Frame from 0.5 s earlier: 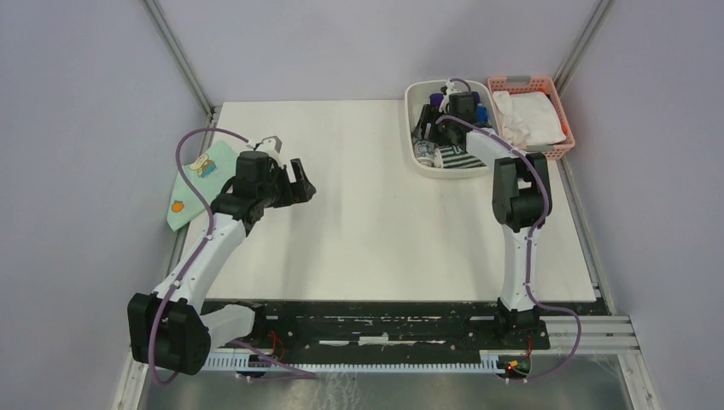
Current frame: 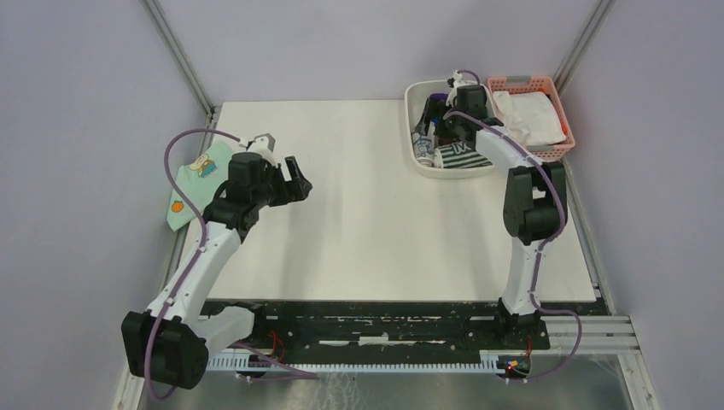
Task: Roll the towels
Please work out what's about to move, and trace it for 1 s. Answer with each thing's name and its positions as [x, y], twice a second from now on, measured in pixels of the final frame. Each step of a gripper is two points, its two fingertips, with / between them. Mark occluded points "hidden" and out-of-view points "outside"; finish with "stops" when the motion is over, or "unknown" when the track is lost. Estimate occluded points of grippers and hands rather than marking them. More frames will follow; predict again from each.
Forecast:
robot's left gripper: [284, 189]/[310, 185] [242, 183]/[274, 174] [218, 191]/[250, 179]
robot's right gripper: [418, 129]/[442, 132] [468, 129]/[502, 134] [502, 166]/[537, 176]

